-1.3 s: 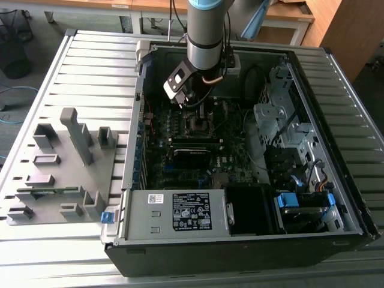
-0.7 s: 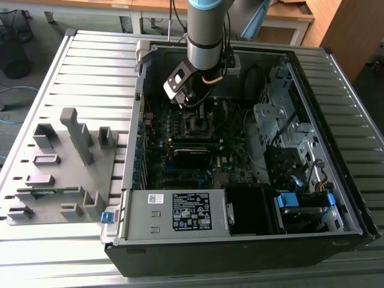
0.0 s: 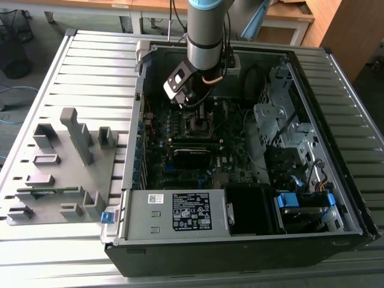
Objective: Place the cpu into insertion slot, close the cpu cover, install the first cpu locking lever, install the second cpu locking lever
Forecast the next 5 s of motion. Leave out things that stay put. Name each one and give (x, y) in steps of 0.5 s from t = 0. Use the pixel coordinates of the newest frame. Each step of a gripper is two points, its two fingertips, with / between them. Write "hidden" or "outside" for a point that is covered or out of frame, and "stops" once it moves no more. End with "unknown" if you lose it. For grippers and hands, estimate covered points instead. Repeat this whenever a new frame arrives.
black robot gripper: (199, 126)/(199, 118) (200, 123)/(200, 116) (200, 121)/(200, 113) (200, 118)/(200, 110) (200, 115)/(200, 108) (201, 113)/(201, 106) (201, 112)/(201, 104) (201, 111)/(201, 104) stops

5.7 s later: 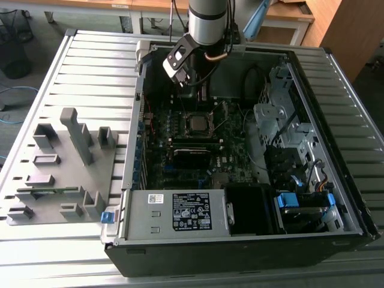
black robot gripper: (202, 107)/(202, 100) (202, 107)/(202, 100) (202, 106)/(202, 99) (202, 105)/(202, 98) (202, 105)/(202, 98) (203, 104)/(203, 97) (203, 101)/(203, 95) (204, 99)/(204, 94) (205, 99)/(205, 94) (208, 99)/(208, 94) (213, 100)/(213, 95)

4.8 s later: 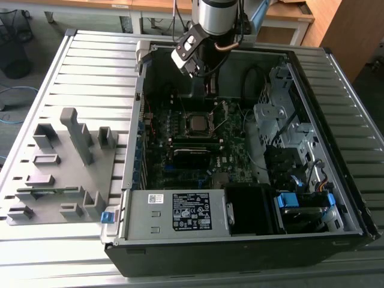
black robot gripper: (211, 100)/(211, 95) (216, 100)/(216, 95) (221, 100)/(221, 95) (226, 100)/(226, 96) (231, 101)/(231, 96) (235, 101)/(235, 96) (239, 102)/(239, 97) (241, 103)/(241, 98) (240, 105)/(240, 100) (239, 107)/(239, 102) (238, 109)/(238, 104)

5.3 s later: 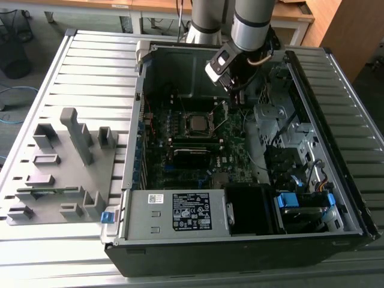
metal CPU socket cover: (219, 116) (217, 115) (214, 114) (212, 113) (207, 117) (202, 120) (199, 123) stops
black robot gripper: (238, 110)/(238, 105) (232, 111)/(232, 106) (226, 112)/(226, 107) (221, 113)/(221, 109) (218, 114)/(218, 109) (216, 114)/(216, 109) stops

